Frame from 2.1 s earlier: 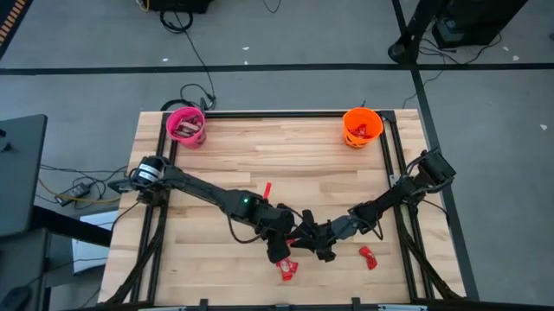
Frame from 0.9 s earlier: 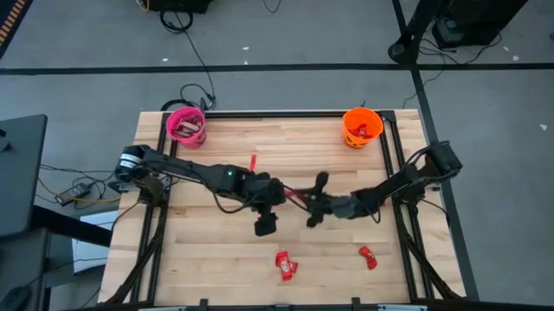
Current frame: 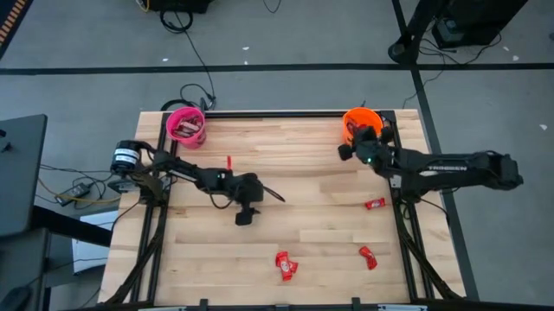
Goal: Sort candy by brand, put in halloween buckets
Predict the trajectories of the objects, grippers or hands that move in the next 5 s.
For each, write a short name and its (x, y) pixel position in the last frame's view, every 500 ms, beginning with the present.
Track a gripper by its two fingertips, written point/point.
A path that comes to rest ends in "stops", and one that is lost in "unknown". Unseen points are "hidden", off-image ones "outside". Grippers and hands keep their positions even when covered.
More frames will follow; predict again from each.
red wrapped candy bar: (353, 127) (365, 118) (354, 124) stops
red wrapped candy bar: (287, 265) (287, 265) (287, 265) (287, 265) (288, 265) (290, 265) (293, 263) (303, 253) (304, 251) (301, 256) (301, 256)
red wrapped candy bar: (284, 266) (284, 266) (284, 266) (284, 266) (283, 270) (283, 276) (282, 281) stops
robot's left gripper: (262, 200)/(261, 213) (273, 200)/(269, 213) (281, 200)/(276, 214) (284, 218)/(279, 232) (287, 247)/(280, 261) (287, 259)/(278, 272) (288, 257)/(284, 265) (299, 251)/(296, 258) (307, 238)/(305, 244) (301, 245)/(299, 250) (289, 251)/(289, 257)
robot's right gripper: (352, 130)/(355, 129) (361, 124)/(368, 122) (332, 138)/(336, 131) (320, 189)/(322, 182) (314, 230)/(315, 222) (318, 245)/(318, 236) (318, 246)/(318, 237) (320, 250)/(318, 240) (315, 251)/(313, 241) (310, 254)/(309, 243) (308, 256)/(303, 241)

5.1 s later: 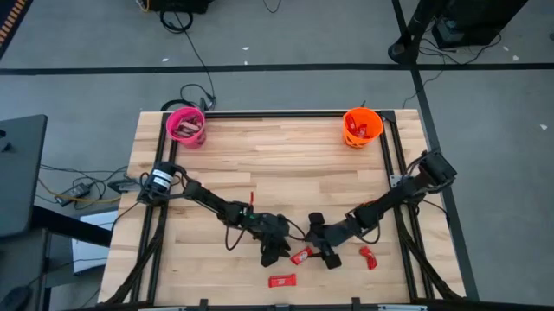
red wrapped candy bar: (301, 256) (303, 256) (312, 242) (335, 182) (361, 129) (364, 123) (363, 128) stops
robot's left gripper: (290, 251)/(289, 258) (293, 251)/(292, 256) (295, 250)/(294, 254) (292, 249)/(291, 254) (292, 235)/(292, 240) (291, 235)/(291, 240) (291, 233)/(291, 238) stops
robot's right gripper: (309, 258)/(303, 241) (310, 259)/(305, 249) (316, 248)/(313, 241) (339, 194)/(339, 187) (365, 130)/(371, 127) (363, 121)/(373, 117) (348, 172)/(354, 164) (368, 205)/(374, 197) (370, 212)/(373, 200) (370, 209)/(371, 200) (348, 190)/(350, 185)

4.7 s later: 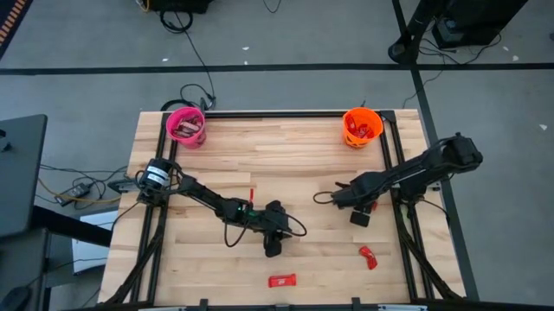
red wrapped candy bar: (369, 205) hidden (359, 133) hidden (362, 130) (362, 130) (362, 130) (362, 130) (362, 130) (362, 130) hidden
robot's left gripper: (292, 231)/(292, 236) (292, 229)/(293, 234) (292, 231)/(292, 236) (288, 232)/(289, 237) (288, 232)/(288, 237) (287, 236)/(287, 241) (290, 242)/(290, 247) (290, 242)/(291, 247) (295, 242)/(295, 248) (298, 241)/(297, 247) (294, 237)/(293, 243)
robot's right gripper: (365, 207)/(366, 202) (343, 162)/(346, 158) (354, 114)/(359, 112) (351, 132)/(363, 127) (341, 175)/(349, 167) (352, 225)/(360, 216) (362, 261)/(369, 250) (364, 255)/(368, 249) (345, 224)/(347, 221) (344, 151)/(347, 149) (352, 115)/(355, 113)

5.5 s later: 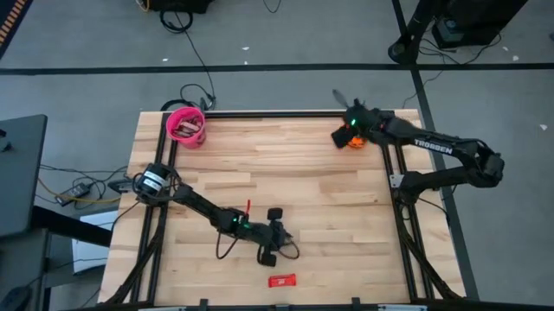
red wrapped candy bar: (282, 281) (282, 281) (282, 281) (284, 289) (292, 273) (301, 257) (306, 246) (307, 241) (308, 236) hidden hidden
robot's left gripper: (293, 236)/(292, 242) (282, 269)/(278, 283) (281, 271)/(278, 286) (281, 276)/(277, 290) (284, 273)/(284, 275) (297, 250)/(297, 252) (300, 235)/(300, 238) (299, 231)/(299, 233) (301, 233)/(302, 236) (302, 227)/(302, 230) (289, 191)/(290, 201)
robot's right gripper: (343, 127)/(353, 122) (316, 171)/(322, 163) (312, 196)/(316, 186) (313, 202)/(317, 192) (315, 208)/(318, 198) (311, 243)/(311, 233) (308, 249)/(306, 233) (311, 245)/(309, 230) (308, 237)/(308, 225) (308, 227)/(308, 224) (322, 166)/(323, 164)

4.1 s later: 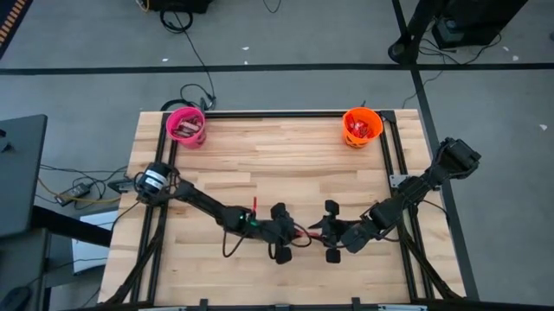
red wrapped candy bar: (308, 235) hidden hidden hidden hidden hidden (357, 124) stops
robot's left gripper: (302, 234)/(302, 236) (299, 220)/(300, 224) (289, 187)/(290, 196) (277, 179)/(279, 188) (270, 177)/(272, 186) (251, 172)/(253, 182) (236, 170)/(237, 180) (221, 160)/(224, 170) (214, 160)/(216, 169) (215, 167)/(215, 170) (217, 177)/(217, 178)
robot's right gripper: (308, 236)/(309, 227) (308, 215)/(309, 213) (328, 156)/(330, 154) (360, 120)/(362, 118) (357, 120)/(368, 116) (324, 153)/(329, 145) (323, 184)/(323, 184) (339, 184)/(339, 183) (356, 179)/(356, 179) (348, 184)/(348, 184) (347, 185)/(347, 185)

